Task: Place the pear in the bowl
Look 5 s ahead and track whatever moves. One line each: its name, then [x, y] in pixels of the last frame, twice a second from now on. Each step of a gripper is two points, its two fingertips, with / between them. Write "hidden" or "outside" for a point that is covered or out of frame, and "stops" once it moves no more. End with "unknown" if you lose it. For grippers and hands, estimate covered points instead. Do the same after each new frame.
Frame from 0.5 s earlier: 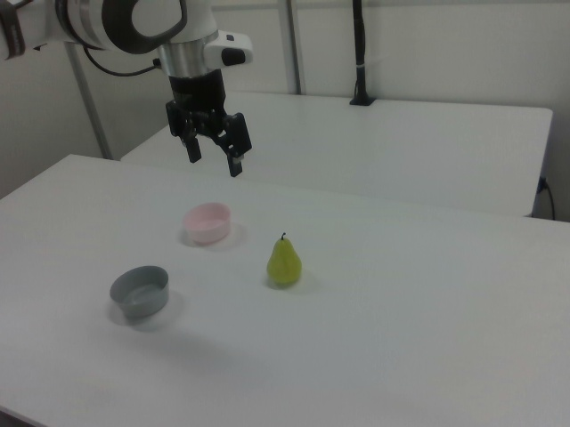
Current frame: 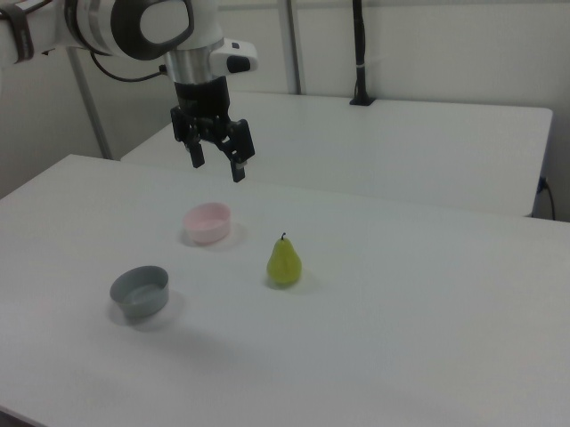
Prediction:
green pear: [284, 263] [284, 263] [284, 263] [284, 263] [284, 263] [284, 263] [284, 263] [284, 263] [285, 263] [282, 241] [275, 204]
gripper: [239, 179]/[202, 166] [239, 177]/[202, 164] [235, 175]/[198, 163] [237, 177]/[200, 164] [245, 173]/[208, 161] [269, 193]/[231, 183] [290, 236]/[252, 229] [298, 260]/[261, 256] [301, 263]/[269, 261] [299, 262]/[273, 261] [292, 208]/[265, 207]

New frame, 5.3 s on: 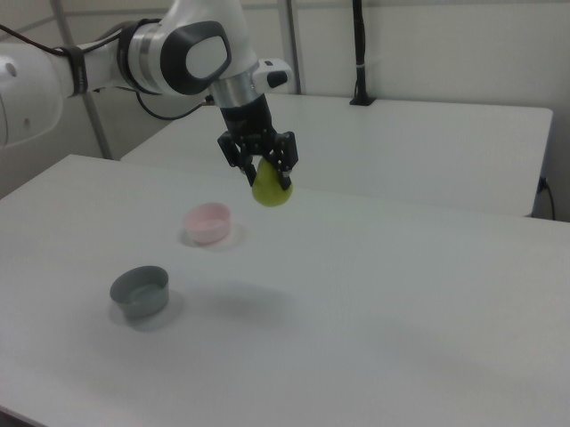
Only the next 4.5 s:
green pear: [271, 182] [240, 172] [209, 161] [203, 179] [203, 199] [204, 212] [206, 214] stops
gripper: [286, 187]/[258, 185] [235, 169]/[207, 166] [216, 161]/[190, 160] [215, 179]/[190, 177] [212, 209]/[189, 208] [215, 213]/[191, 211] [222, 201]/[191, 200] [230, 172]/[198, 168] [248, 168]/[213, 157] [240, 186]/[205, 173]

